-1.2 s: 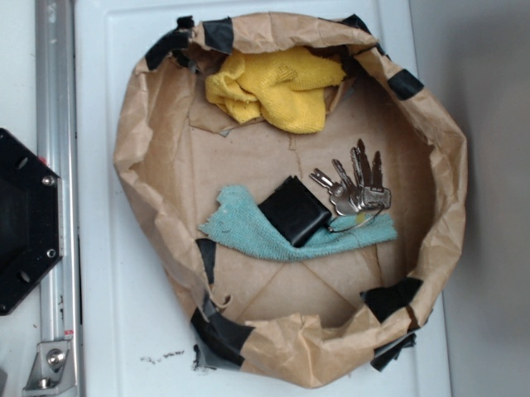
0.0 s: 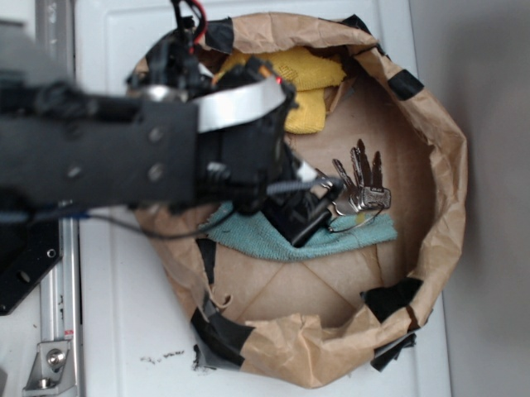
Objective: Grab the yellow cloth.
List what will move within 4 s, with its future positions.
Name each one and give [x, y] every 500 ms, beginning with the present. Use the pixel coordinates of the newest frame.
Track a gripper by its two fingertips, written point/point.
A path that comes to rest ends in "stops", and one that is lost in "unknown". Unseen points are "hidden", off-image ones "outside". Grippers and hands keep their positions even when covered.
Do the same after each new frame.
yellow cloth: [274, 87] [274, 87] [274, 87] [274, 87] [263, 83] [254, 81] [250, 83] [246, 86] [244, 88]
black robot gripper: [286, 170]/[240, 132] [294, 139]/[249, 96] [308, 142]/[265, 98] [319, 139]/[277, 95] [297, 108]/[255, 74] [283, 93]/[244, 66] [276, 93]/[243, 68] [269, 94]/[242, 71] [265, 95]/[242, 73]

